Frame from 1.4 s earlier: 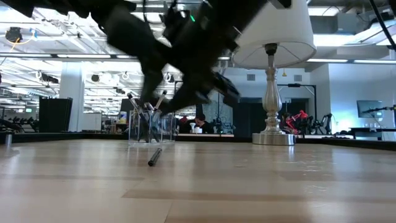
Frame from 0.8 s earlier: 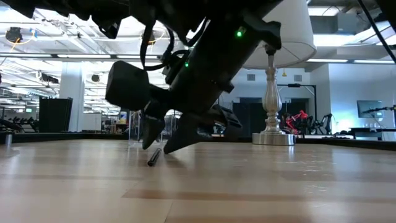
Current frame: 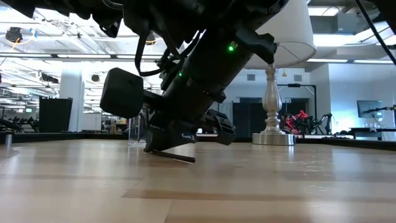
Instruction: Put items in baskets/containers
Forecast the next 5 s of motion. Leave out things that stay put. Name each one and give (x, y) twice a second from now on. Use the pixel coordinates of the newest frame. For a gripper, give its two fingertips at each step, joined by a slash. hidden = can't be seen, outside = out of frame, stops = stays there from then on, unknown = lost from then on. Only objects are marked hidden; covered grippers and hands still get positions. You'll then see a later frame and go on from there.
thin black makeup brush: (170, 155) (175, 156) (179, 157) (181, 157) (182, 157) (178, 124) (154, 52) (117, 4) stops
robot's left gripper: (136, 8)/outside (130, 4)/outside (104, 51)/(94, 40) (103, 53)/(93, 42) (102, 49)/(91, 37) (89, 60)/(78, 47) (103, 64)/(96, 51) (106, 4)/outside (113, 3)/outside outside outside
robot's right gripper: (155, 169)/(156, 169) (159, 100)/(159, 100) (149, 100)/(151, 101) (144, 127)/(164, 129) (160, 180)/(174, 177) (163, 153)/(164, 153) (112, 36)/(113, 36) outside outside outside outside

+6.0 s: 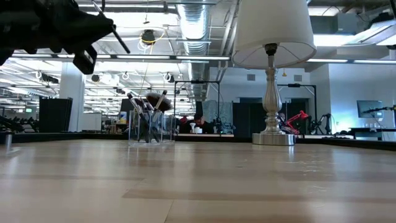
thin black makeup brush: (111, 27) (111, 34) (113, 40) (114, 41) (112, 40) (138, 31) (166, 42) (159, 61) (146, 69) (149, 83) (154, 95)
robot's left gripper: (114, 24)/(114, 24) (114, 33)/(113, 33) (119, 40)/(119, 40) (118, 40)/(118, 40) (115, 37)/(114, 36) (122, 48)/(119, 42) (125, 55)/(124, 49) stops
robot's right gripper: outside (101, 10)/(111, 24) (98, 11)/(107, 24) (94, 16)/(100, 25) (94, 22)/(96, 24) (105, 5)/(105, 6) (148, 22)/(149, 23) (155, 50)/(155, 51) (138, 54)/(139, 54) (142, 71)/(142, 71) (145, 74)/(146, 74)

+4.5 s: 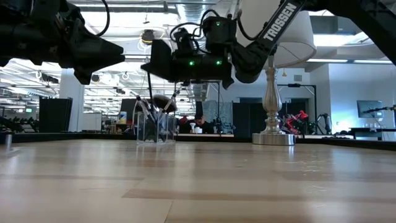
thin black makeup brush: (150, 84) (155, 95) (157, 100) (159, 111) (160, 115) stops
robot's left gripper: (125, 57)/(123, 51) (125, 57)/(123, 51) (125, 57)/(123, 51) (125, 57)/(123, 51) (121, 35)/(119, 28) (109, 13)/(106, 6) (109, 24)/(107, 18) (106, 32)/(105, 27) (99, 27)/(94, 21) (99, 53)/(93, 50) (100, 54)/(93, 50)
robot's right gripper: (142, 69)/(142, 69) (146, 72)/(146, 72) (148, 82)/(149, 83) (147, 92)/(150, 93) (153, 30)/(158, 35) (245, 8)/(243, 14) (288, 38)/(283, 44) (300, 45)/(295, 49) (306, 51)/(301, 54) stops

